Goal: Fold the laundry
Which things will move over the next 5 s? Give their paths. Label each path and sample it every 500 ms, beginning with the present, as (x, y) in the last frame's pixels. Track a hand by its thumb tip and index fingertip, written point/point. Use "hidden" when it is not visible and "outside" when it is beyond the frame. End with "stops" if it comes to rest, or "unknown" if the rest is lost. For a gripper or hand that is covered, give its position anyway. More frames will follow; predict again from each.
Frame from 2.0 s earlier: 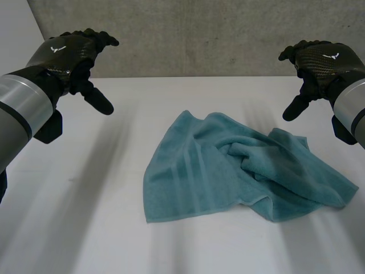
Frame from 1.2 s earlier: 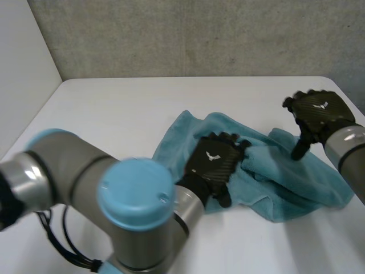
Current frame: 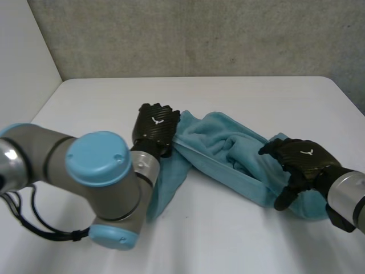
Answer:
teal towel: (228, 160) (212, 158) (203, 156) (205, 167) (212, 174) (212, 176) (210, 177) (210, 65) (195, 65) (180, 142) (173, 148)
left robot hand: (169, 150)/(176, 130) (135, 150)/(142, 127) (113, 124)/(117, 106) (113, 127)/(117, 111) (117, 149)/(121, 134) (110, 156)/(115, 140) (107, 160)/(111, 145) outside outside (82, 174)/(91, 138) (75, 189)/(90, 140)
right robot hand: (278, 206)/(260, 152) (238, 207)/(226, 172) (269, 153)/(263, 132) (272, 153)/(266, 133) (275, 158)/(269, 125) (309, 164)/(298, 119) (305, 194)/(296, 155) outside outside (289, 151)/(283, 139) (298, 151)/(292, 138)

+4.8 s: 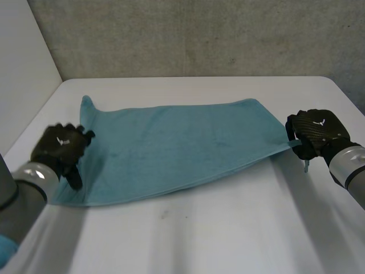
left robot hand: (78, 187)/(93, 135) (71, 192)/(85, 147) (64, 198)/(77, 159) (57, 204)/(70, 171) (58, 188)/(66, 168) (63, 207)/(82, 163) (60, 205)/(75, 163) (60, 186)/(70, 163) (42, 171)/(49, 157) (26, 166)/(35, 149) (50, 153)/(60, 136)
right robot hand: (297, 150)/(291, 138) (299, 152)/(293, 140) (301, 154)/(295, 142) (302, 156)/(297, 144) (302, 156)/(297, 144) (303, 156)/(298, 144) (302, 156)/(297, 144) (302, 156)/(297, 144) (308, 165)/(301, 152) (313, 170)/(301, 154) (297, 144)/(285, 125)

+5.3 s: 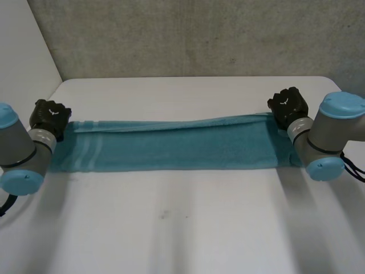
teal towel: (176, 144) (177, 143) (182, 141) (190, 140) (187, 144) (191, 144) (213, 147) (234, 149) (222, 151) (195, 153) (196, 153)
left robot hand: (62, 132)/(68, 117) (68, 131)/(74, 115) (72, 133)/(82, 94) (67, 136)/(78, 94) (66, 140)/(78, 98) (64, 145)/(75, 101) (62, 146)/(71, 101) (59, 147)/(68, 100) (69, 143)/(78, 94) (102, 141)/(113, 92) (145, 162)/(155, 115)
right robot hand: (280, 123)/(271, 106) (277, 124)/(269, 107) (284, 111)/(278, 80) (296, 101)/(297, 71) (306, 120)/(305, 83) (310, 142)/(303, 112) (307, 115)/(299, 90) (303, 88)/(296, 69) (249, 97)/(237, 71) (196, 133)/(180, 94) (252, 167)/(246, 133)

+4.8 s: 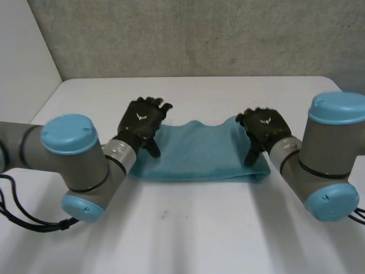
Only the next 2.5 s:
teal towel: (197, 152) (194, 155) (184, 157) (175, 159) (173, 161) (173, 162)
left robot hand: (156, 154)/(170, 106) (128, 173)/(133, 128) (120, 157)/(125, 107) (113, 141)/(117, 86) (119, 135)/(123, 79) (130, 131)/(133, 75)
right robot hand: (248, 163)/(238, 119) (258, 172)/(257, 154) (211, 170)/(201, 145) (165, 167)/(145, 135) (186, 140)/(170, 99) (225, 106)/(215, 55)

